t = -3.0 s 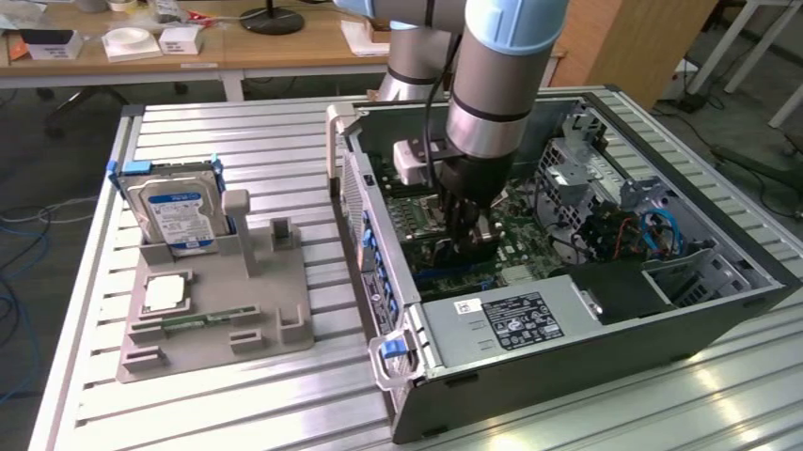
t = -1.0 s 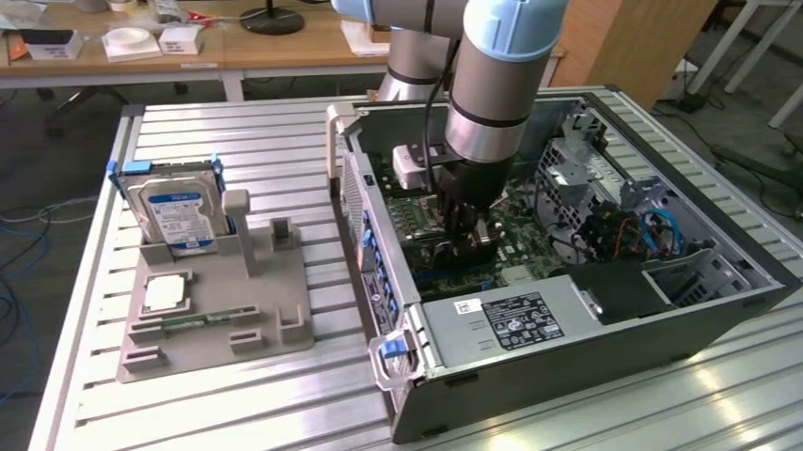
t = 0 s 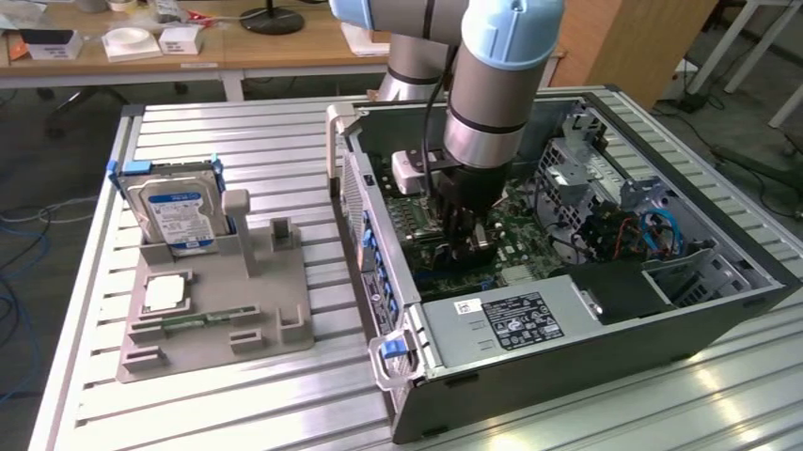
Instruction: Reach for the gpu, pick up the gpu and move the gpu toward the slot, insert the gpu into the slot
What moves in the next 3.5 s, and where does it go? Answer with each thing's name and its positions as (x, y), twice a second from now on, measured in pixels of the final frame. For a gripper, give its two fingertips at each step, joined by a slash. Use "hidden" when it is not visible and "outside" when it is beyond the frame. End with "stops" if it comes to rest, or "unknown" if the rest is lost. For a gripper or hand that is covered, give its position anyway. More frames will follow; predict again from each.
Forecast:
gripper: (448, 255)/(452, 264) (448, 255)/(452, 264) (448, 255)/(452, 264) (449, 253)/(453, 263) (449, 247)/(455, 261) (451, 241)/(458, 255) (453, 234)/(460, 248) (455, 231)/(461, 243)

